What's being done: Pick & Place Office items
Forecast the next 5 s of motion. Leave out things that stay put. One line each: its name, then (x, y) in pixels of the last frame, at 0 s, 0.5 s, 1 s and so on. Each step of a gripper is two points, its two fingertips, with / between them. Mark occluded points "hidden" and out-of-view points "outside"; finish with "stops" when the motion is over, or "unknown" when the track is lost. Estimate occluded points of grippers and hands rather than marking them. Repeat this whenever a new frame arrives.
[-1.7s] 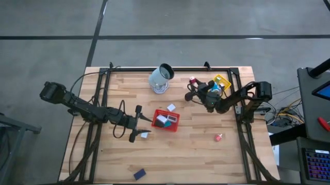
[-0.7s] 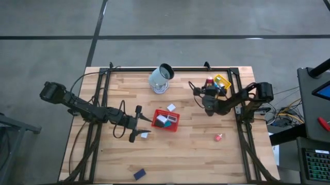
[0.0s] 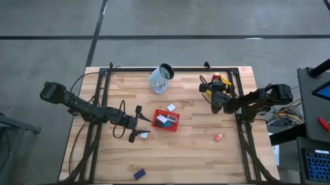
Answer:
robot's right gripper: (214, 76)/(218, 76) (216, 78)/(220, 78) (214, 83)/(218, 83) (217, 88)/(221, 88) (215, 87)/(219, 87) (217, 93)/(221, 92) (217, 96)/(221, 95) (217, 96)/(220, 95) (217, 96)/(220, 95) (216, 96)/(222, 94) (214, 92)/(221, 91)

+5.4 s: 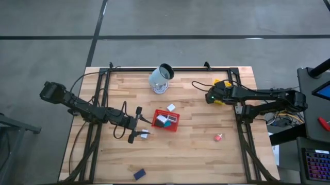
robot's left gripper: (153, 124)/(150, 133) (153, 124)/(150, 133) (153, 124)/(150, 133) (150, 125)/(149, 133) (146, 123)/(147, 131) (141, 126)/(144, 133) (144, 134)/(148, 141) (145, 134)/(149, 141) (143, 132)/(149, 139) (140, 129)/(147, 136) (141, 128)/(148, 135)
robot's right gripper: (214, 92)/(220, 91) (209, 98)/(215, 94) (202, 109)/(207, 104) (202, 116)/(206, 111) (203, 120)/(206, 113) (204, 123)/(207, 116) (205, 125)/(207, 118) (206, 128)/(208, 121) (207, 132)/(209, 124) stops

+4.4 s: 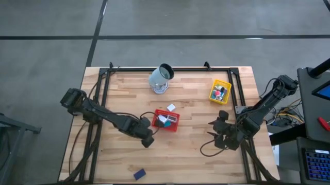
robot's left gripper: (142, 130)/(148, 137) (141, 128)/(148, 135) (141, 129)/(147, 135) (140, 130)/(147, 136) (141, 131)/(145, 135) (142, 133)/(144, 136) (145, 135)/(147, 140) (148, 137)/(150, 142) (156, 134)/(158, 140) (160, 134)/(161, 140) (164, 133)/(164, 140)
robot's right gripper: (208, 132)/(209, 124) (208, 133)/(209, 125) (208, 133)/(209, 125) (208, 133)/(209, 125) (208, 133)/(209, 125) (208, 133)/(209, 125) (207, 132)/(208, 124) (206, 132)/(207, 124) (203, 131)/(204, 123) (198, 131)/(200, 123) (198, 136)/(198, 127)

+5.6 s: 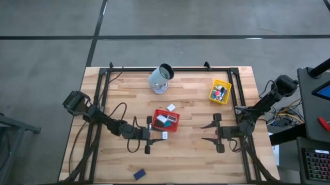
small white box: (164, 135) (166, 134) (175, 132) (183, 127) (190, 122) (193, 120) stops
robot's left gripper: (166, 132)/(165, 139) (167, 131)/(166, 137) (176, 129)/(175, 135) (185, 125)/(183, 131) (191, 120)/(190, 126) (195, 118)/(194, 124) stops
robot's right gripper: (202, 138)/(201, 129) (201, 139)/(200, 130) (200, 135)/(200, 126) (197, 128)/(197, 120) (195, 126)/(196, 117) (195, 126)/(196, 118) (194, 123)/(195, 115) (194, 122)/(195, 114) stops

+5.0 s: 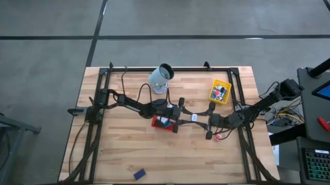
small white box: (194, 118) (194, 118) (194, 118) (194, 118) (193, 117) (194, 115) (201, 105) (209, 95) (214, 88) (214, 88) (218, 91)
robot's left gripper: (195, 117)/(194, 123) (196, 117)/(194, 123) (196, 117)/(194, 123) (195, 118)/(194, 124) (195, 117)/(192, 130) (194, 118)/(191, 132) (191, 123)/(187, 137) (183, 125)/(178, 139) (172, 122)/(167, 137) stops
robot's right gripper: (193, 120)/(193, 114) (193, 120)/(193, 114) (193, 120)/(193, 114) (192, 120)/(193, 114) (192, 120)/(193, 114) (193, 118)/(194, 113) (197, 106)/(200, 102) (207, 95)/(212, 93) (210, 89)/(215, 87) (209, 87)/(213, 85) (216, 92)/(220, 91)

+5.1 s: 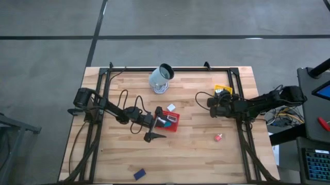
robot's left gripper: (172, 123)/(167, 137) (172, 122)/(167, 137) (172, 122)/(167, 137) (172, 122)/(167, 137) (172, 123)/(167, 137) (172, 123)/(167, 138) (176, 128)/(171, 143) stops
robot's right gripper: (215, 92)/(220, 92) (215, 92)/(220, 92) (215, 92)/(220, 92) (214, 93)/(220, 92) (210, 91)/(219, 89) (203, 92)/(211, 88) (198, 108)/(205, 100) (202, 129)/(204, 120) (213, 137)/(214, 129) (221, 140)/(221, 132) (224, 141)/(222, 132)

